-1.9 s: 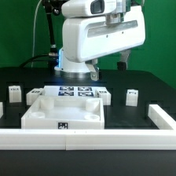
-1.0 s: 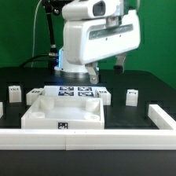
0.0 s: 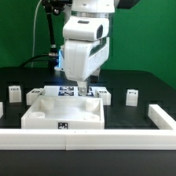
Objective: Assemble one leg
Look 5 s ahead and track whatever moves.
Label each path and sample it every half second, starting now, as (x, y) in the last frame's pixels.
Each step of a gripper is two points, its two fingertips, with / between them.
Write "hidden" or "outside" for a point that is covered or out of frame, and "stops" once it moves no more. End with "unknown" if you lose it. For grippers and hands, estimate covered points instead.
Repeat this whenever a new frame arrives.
white square tabletop: (66, 114) (66, 114) (66, 114) (66, 114) (66, 114) (65, 114) (68, 115) (90, 116) (98, 116) (111, 119) (122, 121)
gripper: (84, 93)/(93, 84) (81, 97)/(85, 90) (78, 103)/(80, 96) (78, 109)/(80, 100) (78, 108)/(79, 103) (78, 106)/(78, 105) (78, 106)/(78, 105) (95, 107)/(95, 106) (98, 107)/(98, 106) (114, 109)/(113, 108) (124, 111)/(124, 110)

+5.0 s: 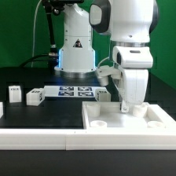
gripper: (124, 111)/(124, 110) (125, 115)/(121, 107) (126, 116)/(120, 106) (125, 99)/(122, 91) (124, 94)/(125, 88) (120, 93)/(135, 89) (122, 94)/(143, 91) (123, 94)/(149, 93) (123, 94)/(148, 94) (121, 93)/(146, 93) (120, 92)/(145, 92)

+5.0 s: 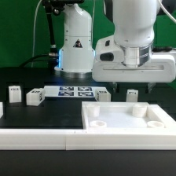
white table leg with tags: (132, 98) (132, 98) (132, 98) (132, 98) (132, 98) (132, 98) (135, 77) (137, 75) (136, 76) (140, 77) (143, 80)
gripper: (120, 92)/(145, 92) (121, 92)/(145, 93) (120, 98)/(144, 99) (120, 98)/(144, 100) (127, 99)/(137, 100) (127, 98)/(137, 99) (129, 77)/(140, 77) (131, 78)/(143, 78) (130, 74)/(142, 73) (133, 73)/(146, 72) (138, 72)/(151, 71)

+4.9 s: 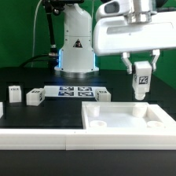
white table leg with tags: (142, 80) (146, 80) (154, 79) (155, 81) (153, 94) (155, 100) (156, 107) (156, 109) stops
gripper: (135, 74)/(148, 73) (140, 72)/(153, 71) (143, 71)/(157, 70) (148, 71)/(162, 70) (146, 84)/(161, 83) (148, 91)/(162, 90) (151, 97)/(165, 96) (149, 100)/(163, 99) (142, 100)/(171, 99) (142, 95)/(173, 93) (143, 95)/(174, 92)

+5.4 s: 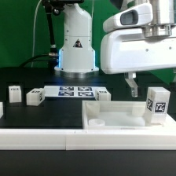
gripper: (140, 96)/(171, 92) (141, 96)/(172, 91) (150, 95)/(164, 93) (151, 94)/(166, 94) (155, 94)/(170, 96) (146, 94)/outside (142, 96)/(174, 95) (148, 98)/(174, 94) (149, 98)/(169, 94) (153, 97)/(165, 95) (152, 96)/(167, 96)

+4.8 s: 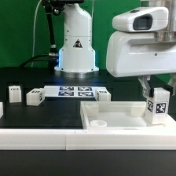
gripper: (152, 97)/(165, 95) (152, 96)/(167, 97) (153, 96)/(167, 99) (153, 95)/(168, 99) (144, 94)/outside (142, 97)/outside (143, 99)/(174, 98) (149, 100)/(167, 97) (151, 100)/(164, 98) (148, 99)/(164, 99) (152, 99)/(166, 101)

